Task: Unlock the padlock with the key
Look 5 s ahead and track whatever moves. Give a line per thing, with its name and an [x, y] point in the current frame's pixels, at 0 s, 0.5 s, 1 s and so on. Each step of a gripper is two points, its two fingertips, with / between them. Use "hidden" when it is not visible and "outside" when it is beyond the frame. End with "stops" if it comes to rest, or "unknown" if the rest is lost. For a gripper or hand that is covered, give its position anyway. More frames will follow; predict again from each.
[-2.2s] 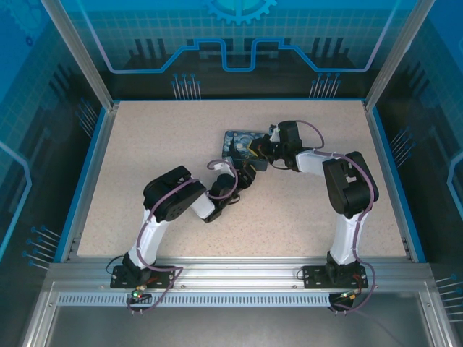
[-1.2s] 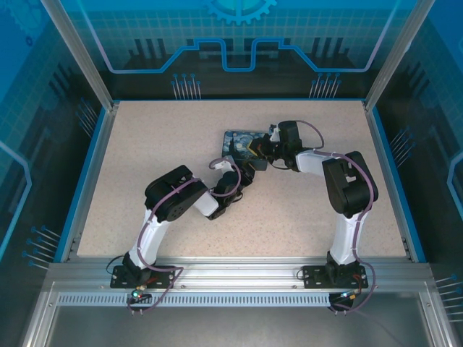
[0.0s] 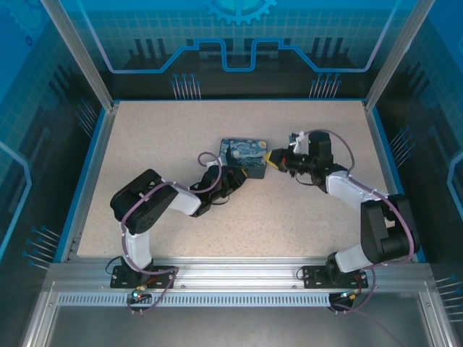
small metal key: [263, 157] [262, 166] [262, 175] [261, 180] [262, 179] [261, 179] [260, 178] [258, 175] [256, 173] [255, 172] [252, 170]
robot's left gripper: [243, 175]/[244, 174] [247, 174]/[248, 173] [247, 165]/[248, 164] [251, 166]/[252, 164] [249, 170]/[250, 169] [249, 169]/[250, 168] stops
robot's right gripper: [266, 157]/[266, 158] [268, 185]/[268, 185] [265, 185]/[265, 185] [264, 181]/[264, 182] [264, 178]/[264, 178] [264, 181]/[264, 181] [262, 180]/[262, 180] [260, 176]/[260, 177] [258, 174]/[258, 174] [257, 172]/[257, 172] [254, 170]/[254, 170]

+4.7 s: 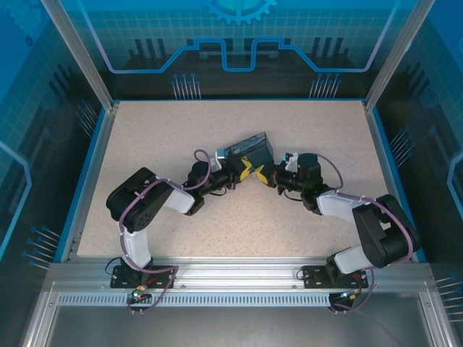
blue Starry Night tin box: [249, 155] [245, 153] [242, 151] [239, 151] [240, 152] [240, 153] [240, 153] [241, 154] [242, 156] stops
robot's left gripper: [250, 167]/[250, 166] [247, 166]/[248, 165] [247, 168]/[247, 167] [245, 168]/[245, 167] [247, 172]/[247, 170] [247, 172]/[247, 171] stops
robot's right gripper: [257, 171]/[257, 171] [252, 168]/[252, 168] [252, 169]/[252, 169] [250, 168]/[250, 169] [251, 165]/[256, 176] [255, 167]/[263, 179] [243, 157]/[251, 169] [255, 161]/[266, 166] [258, 178]/[266, 177] [253, 179]/[257, 179] [251, 181]/[255, 183]

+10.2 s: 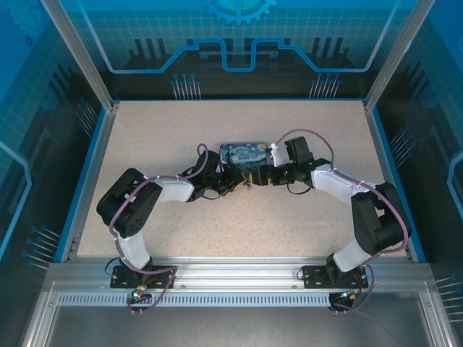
small blue padlock: [247, 183] [248, 187] [248, 184] [247, 176] [247, 175] stops
robot's left gripper: [243, 182]/[244, 181] [242, 186]/[247, 181] [231, 193]/[241, 186] [226, 182]/[239, 173] [218, 162]/[234, 149] [217, 164]/[233, 152] [217, 165]/[233, 153] [217, 164]/[233, 152] [210, 159]/[228, 147] [199, 164]/[219, 155] [202, 164]/[224, 155]
robot's right gripper: [251, 179]/[261, 179] [246, 182]/[257, 184] [245, 178]/[256, 182] [241, 163]/[252, 166] [249, 177]/[259, 178] [246, 180]/[254, 180] [244, 178]/[251, 178] [244, 178]/[249, 177] [246, 178]/[248, 178] stops

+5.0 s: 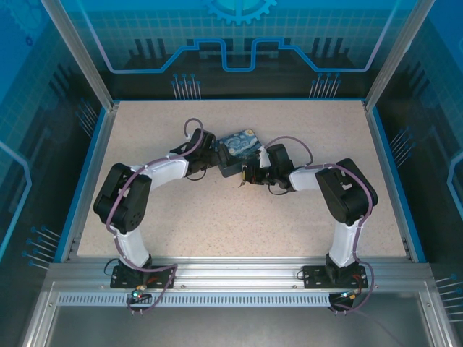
small blue padlock: [244, 173] [244, 172] [245, 172] [250, 168] [255, 165] [257, 160] [261, 161] [270, 170] [279, 178] [282, 189] [282, 189]
small metal key: [242, 184] [242, 183] [241, 181] [247, 174] [252, 171] [255, 166] [260, 166] [269, 176] [276, 186] [276, 196] [276, 196]
robot's left gripper: [203, 164]/[224, 155] [205, 165]/[226, 156] [207, 165]/[227, 156] [211, 164]/[230, 156] [214, 164]/[232, 156] [216, 164]/[233, 157] [216, 164]/[233, 156] [214, 165]/[233, 156] [207, 168]/[228, 159] [196, 165]/[217, 155] [163, 165]/[188, 157]
robot's right gripper: [244, 176]/[245, 176] [245, 177]/[245, 177] [244, 175]/[244, 175] [249, 169]/[250, 169] [255, 165]/[255, 165] [257, 164]/[257, 165] [263, 152]/[263, 152] [274, 168]/[275, 168] [277, 185]/[278, 186] [281, 181]/[297, 194] [304, 161]/[326, 173]

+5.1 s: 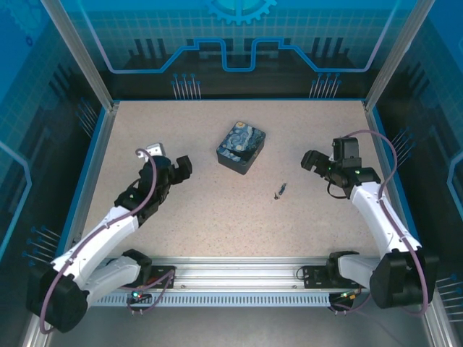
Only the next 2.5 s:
robot's left gripper: [157, 167]/[183, 159] [145, 163]/[172, 158] [143, 164]/[169, 161] [148, 164]/[172, 163] stops
robot's right gripper: [308, 161]/[331, 172] [321, 164]/[346, 172] [319, 164]/[345, 170] [307, 161]/[332, 161] stops

